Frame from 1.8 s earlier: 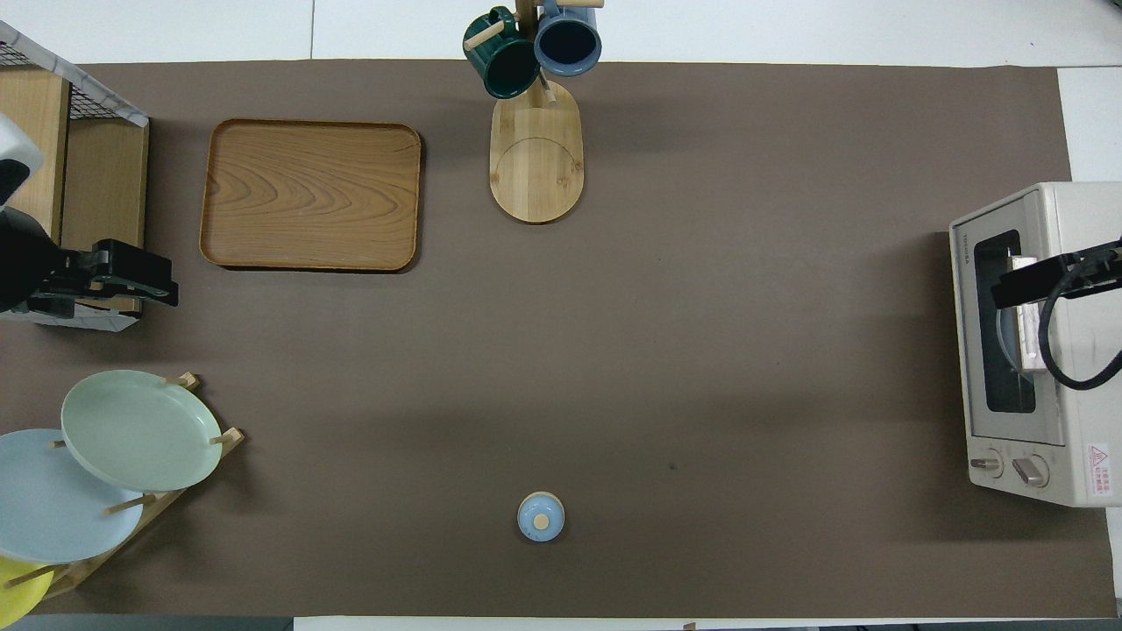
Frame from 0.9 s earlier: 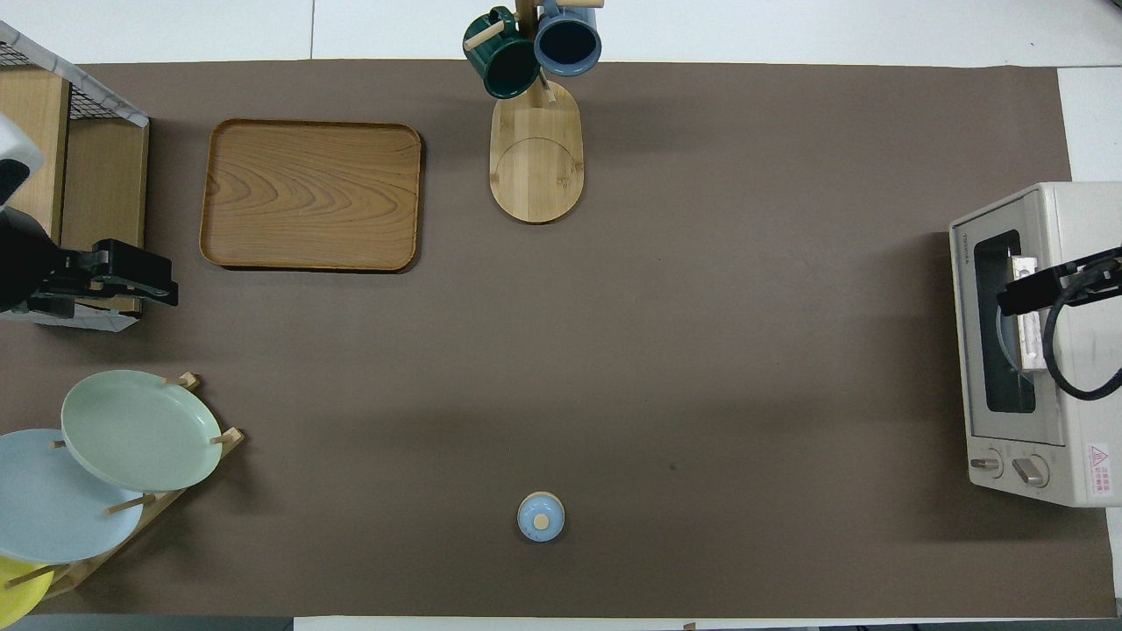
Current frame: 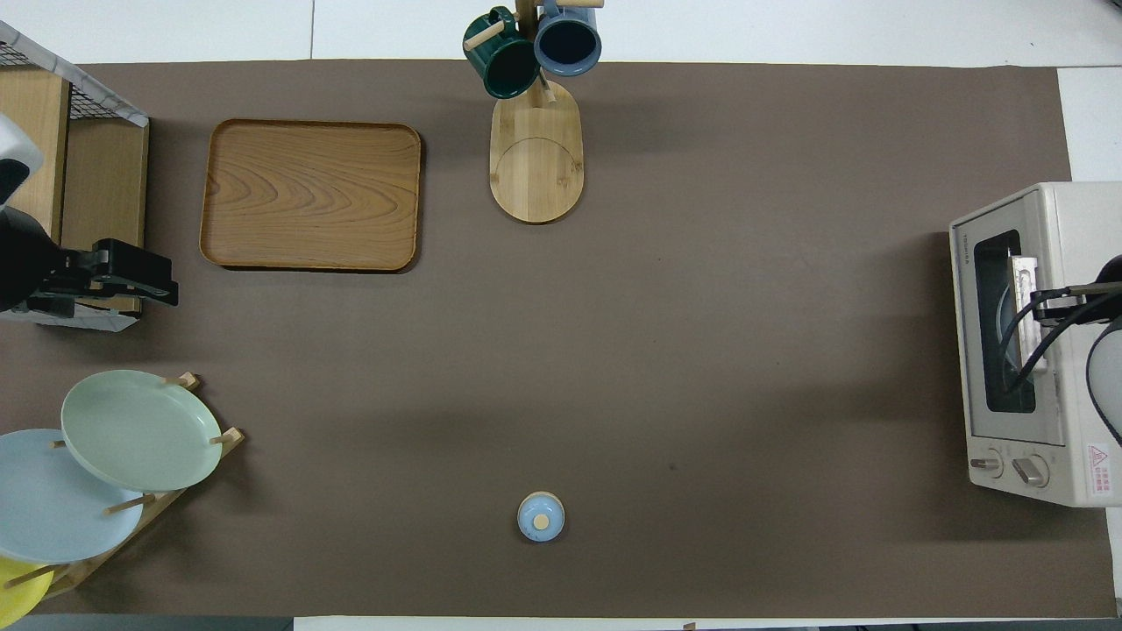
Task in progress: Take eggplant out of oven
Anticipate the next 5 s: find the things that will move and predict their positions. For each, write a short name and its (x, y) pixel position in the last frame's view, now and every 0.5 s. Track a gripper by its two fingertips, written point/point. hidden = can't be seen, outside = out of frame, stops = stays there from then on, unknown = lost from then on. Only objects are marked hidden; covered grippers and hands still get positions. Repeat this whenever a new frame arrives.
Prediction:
toaster oven door: (1008, 319) (1008, 319) (1008, 319) (995, 320) (935, 323) (915, 326) (911, 327) stops
robot's right gripper: (1050, 317)/(1049, 317) (1042, 326)/(1041, 326) (1036, 335)/(1036, 335) (1003, 334)/(1002, 334) (893, 329)/(893, 329) (851, 329)/(850, 329) (840, 331)/(840, 331) (841, 331)/(840, 331) (834, 326)/(833, 326) (920, 309)/(878, 311) (939, 313)/(902, 318)

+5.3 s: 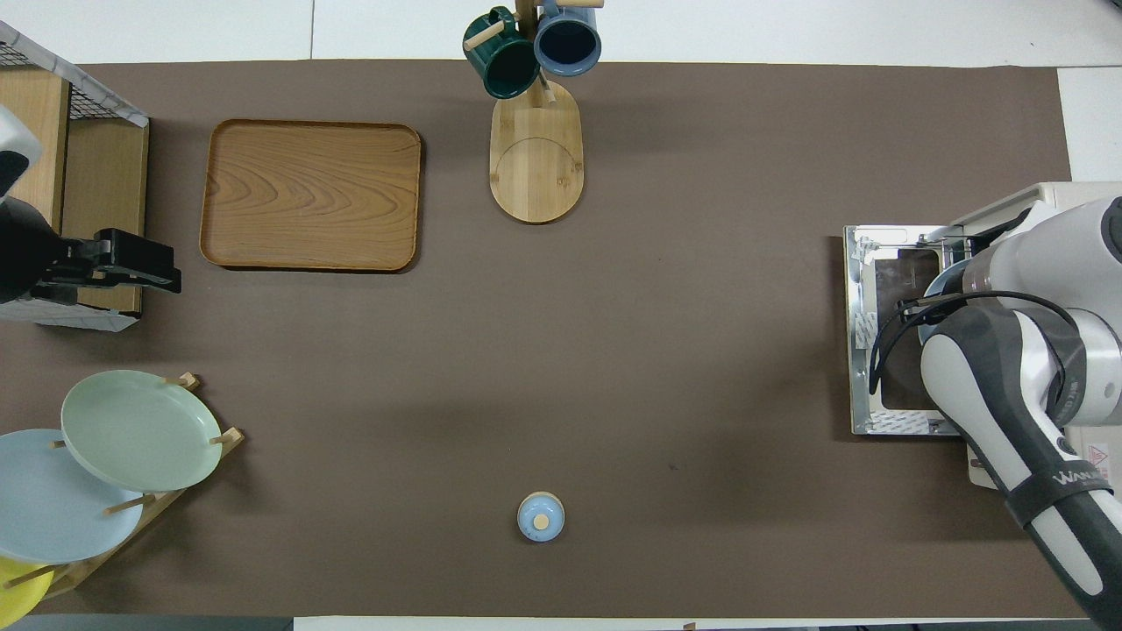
light blue plate: (984, 321) (981, 321) hidden (668, 372) (608, 368) (556, 361) (543, 358) stops
dark purple eggplant: hidden hidden hidden (680, 358) (624, 358) (575, 356) (563, 356) stops
robot's left gripper: (169, 279)/(70, 291) (169, 279)/(69, 291) (168, 279)/(68, 291) (166, 275)/(66, 287) (143, 261)/(44, 276) (139, 253)/(40, 269) (134, 248)/(36, 265) (219, 259)/(127, 269) (430, 295)/(351, 298) (566, 334)/(498, 334) (597, 350)/(535, 349)
robot's right gripper: (937, 316)/(904, 320) (916, 325)/(911, 325) (811, 327)/(809, 328) (660, 369)/(658, 369) (530, 370)/(528, 370) (486, 360)/(482, 360) (529, 341)/(497, 341) (714, 301)/(713, 301) (820, 319)/(819, 319) (833, 329)/(833, 329) (839, 332)/(838, 332)

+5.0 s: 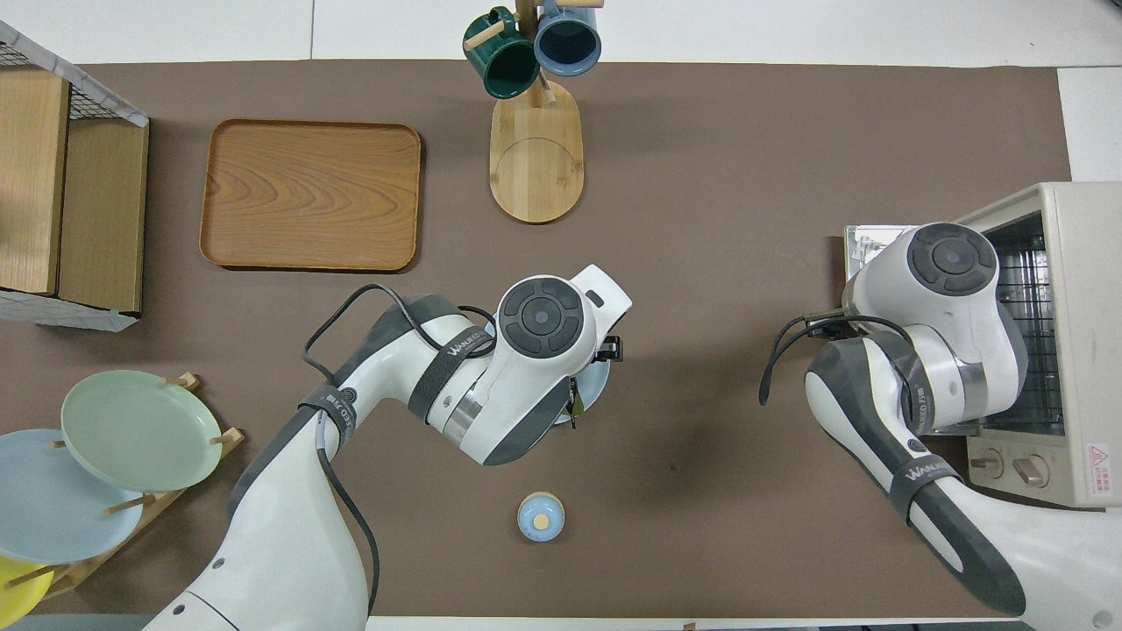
toaster oven door: (906, 330) (914, 327) (962, 321) (998, 319) (1008, 319) stops
dark purple eggplant: (563, 356) (563, 356) (563, 356) (528, 327) (387, 229) (321, 182) stops
robot's left gripper: (597, 350)/(535, 349) (591, 350)/(534, 350) (574, 347)/(551, 347) (508, 293)/(483, 295) (356, 202)/(332, 205) (325, 171)/(302, 174) (329, 182)/(304, 183) (326, 164)/(262, 167) (230, 173)/(145, 181) (159, 258)/(56, 269) (197, 305)/(102, 318)
robot's right gripper: (839, 332)/(838, 332) (859, 328)/(858, 328) (1002, 310)/(1002, 310) (1030, 334)/(1030, 335) (1036, 309)/(1022, 312) (1061, 285)/(976, 297) (1037, 286)/(948, 298) (1059, 296)/(967, 306) (1075, 296)/(980, 307) stops

